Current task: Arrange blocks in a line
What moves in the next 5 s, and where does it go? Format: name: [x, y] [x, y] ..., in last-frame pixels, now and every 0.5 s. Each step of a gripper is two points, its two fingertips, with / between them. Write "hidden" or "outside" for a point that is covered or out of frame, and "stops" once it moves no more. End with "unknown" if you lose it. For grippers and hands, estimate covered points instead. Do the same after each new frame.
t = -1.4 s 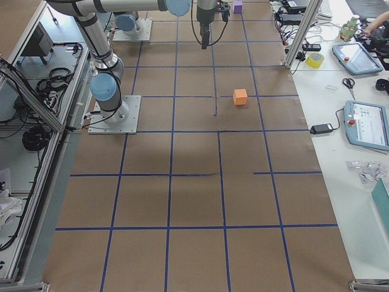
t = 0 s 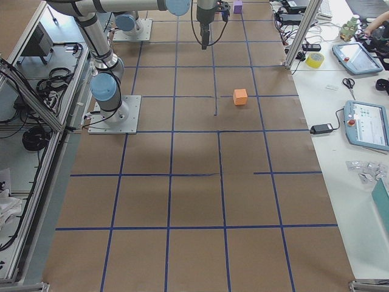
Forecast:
orange block: [240, 97] [240, 97] [240, 97] [240, 97] [240, 97] [240, 97] [240, 97] [240, 97] [240, 97] [240, 98] [241, 88]
robot's right gripper: [203, 36]/[204, 49] [203, 36]/[204, 49] [203, 36]/[204, 49] [205, 39]/[207, 52] [220, 53]/[224, 65] [232, 71]/[238, 83] [239, 83]/[245, 94] [243, 87]/[248, 98] [243, 90]/[248, 101] [241, 93]/[246, 103] [241, 94]/[244, 101]

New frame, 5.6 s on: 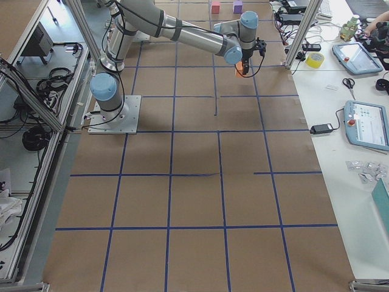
orange block: [241, 69] [239, 61] [237, 54] stops
robot's left gripper: outside/[174, 1] outside outside outside outside outside [232, 13]/[236, 18] [238, 31]/[239, 37] [235, 41]/[243, 45] [234, 49]/[245, 51] [234, 52]/[245, 55]
robot's right gripper: [244, 68]/[245, 75] [241, 56]/[242, 63] [239, 51]/[240, 57] [238, 49]/[239, 58] [237, 44]/[238, 54] [241, 39]/[242, 50] [232, 42]/[233, 54] [227, 42]/[228, 54] [227, 39]/[228, 51] [222, 38]/[223, 49] [219, 38]/[220, 49]

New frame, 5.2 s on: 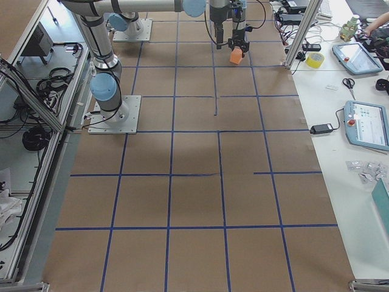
orange block: [236, 56] [238, 47] hidden hidden hidden hidden hidden hidden hidden hidden hidden
robot's left gripper: [234, 54]/[244, 57] [239, 48]/[245, 50] [241, 28]/[244, 30] [235, 13]/[236, 16] [231, 3]/[231, 6] [233, 1]/[233, 4] [232, 4]/[232, 7] [230, 6]/[230, 9] [231, 5]/[232, 8] [230, 8]/[230, 11] [229, 8]/[229, 11]
robot's right gripper: [217, 38]/[219, 49] [214, 40]/[216, 51] [212, 40]/[214, 51] stops

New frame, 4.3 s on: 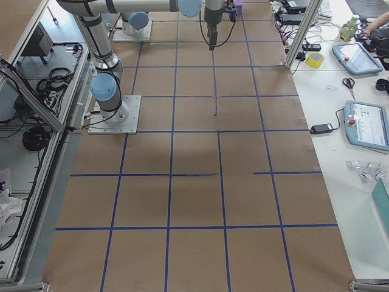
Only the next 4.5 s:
robot's left gripper: [231, 6]/[231, 9] [229, 9]/[229, 12] [228, 8]/[229, 11] [229, 9]/[229, 12] [229, 10]/[230, 13] [229, 10]/[229, 13] [228, 8]/[229, 13] outside outside outside

